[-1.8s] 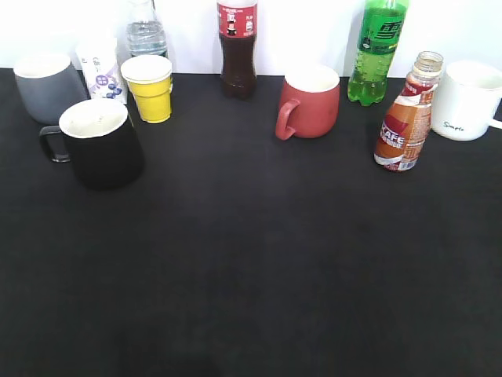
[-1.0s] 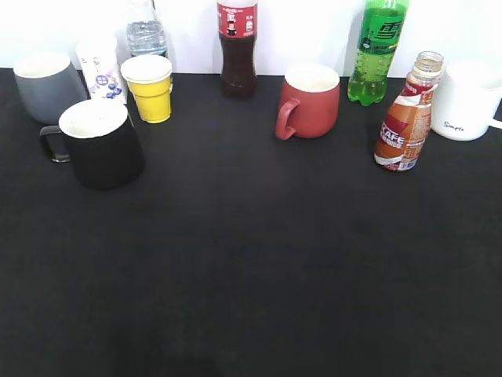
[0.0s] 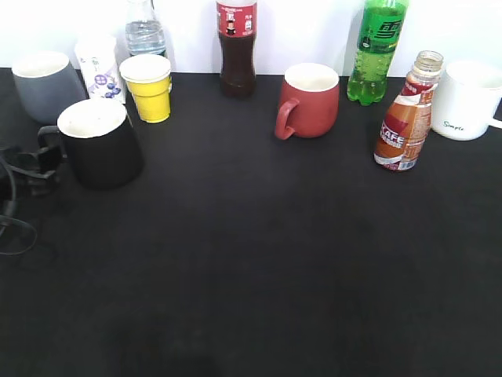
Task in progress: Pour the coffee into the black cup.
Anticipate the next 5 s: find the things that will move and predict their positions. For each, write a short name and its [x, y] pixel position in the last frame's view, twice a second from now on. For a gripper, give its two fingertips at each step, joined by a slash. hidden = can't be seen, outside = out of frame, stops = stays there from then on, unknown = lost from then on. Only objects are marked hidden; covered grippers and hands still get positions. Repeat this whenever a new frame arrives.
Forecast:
black mug: [99, 144] [99, 143] [116, 127] [145, 120] [209, 137] [230, 142] [230, 144] [231, 146] [309, 148] [361, 152] [362, 155]
brown coffee bottle: [408, 115] [408, 115] [408, 115] [408, 115] [408, 115] [408, 115] [408, 114] [409, 112] [421, 68] [435, 32] [434, 27]
robot's left gripper: [20, 153]/[54, 153] [35, 137]/[66, 137] [70, 113]/[73, 113] [166, 98]/[169, 99] [212, 107]/[214, 108] [211, 106]/[213, 108] [210, 109]/[212, 111] [210, 109]/[213, 111] [298, 121]/[301, 123] [339, 101]/[341, 103] [339, 102]/[342, 105]
robot's right gripper: outside outside outside outside outside [438, 140]/[482, 132] [389, 145]/[429, 134] [374, 129]/[402, 119] [382, 75]/[408, 38] [394, 48]/outside [402, 40]/outside

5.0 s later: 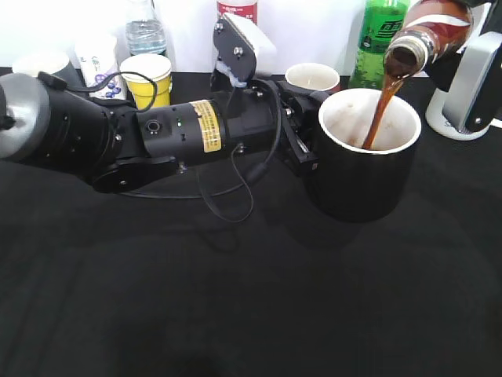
black mug: [362, 155] [362, 156] [360, 162] [288, 135] [165, 107] [109, 128] [103, 131] stops
brown coffee bottle: [434, 27] [434, 29] [436, 30] [436, 27] [436, 24] [437, 24] [442, 47] [422, 90] [411, 109] stops
robot's left gripper: [339, 102]/[342, 105] [338, 105]/[341, 107] [335, 113]/[338, 115] [339, 116]/[342, 118] [131, 73]/[134, 74] [63, 118]/[66, 118] [27, 137]/[51, 138] [20, 88]/[46, 94] [24, 104]/[49, 109] outside/[19, 151] outside
robot's right gripper: [402, 40]/outside [405, 35]/outside [409, 29]/outside [388, 52]/outside [388, 42]/[418, 25] [389, 41]/[419, 24] [399, 47]/[431, 34] [378, 128]/[406, 118] [390, 146]/[429, 134] [478, 154]/outside outside

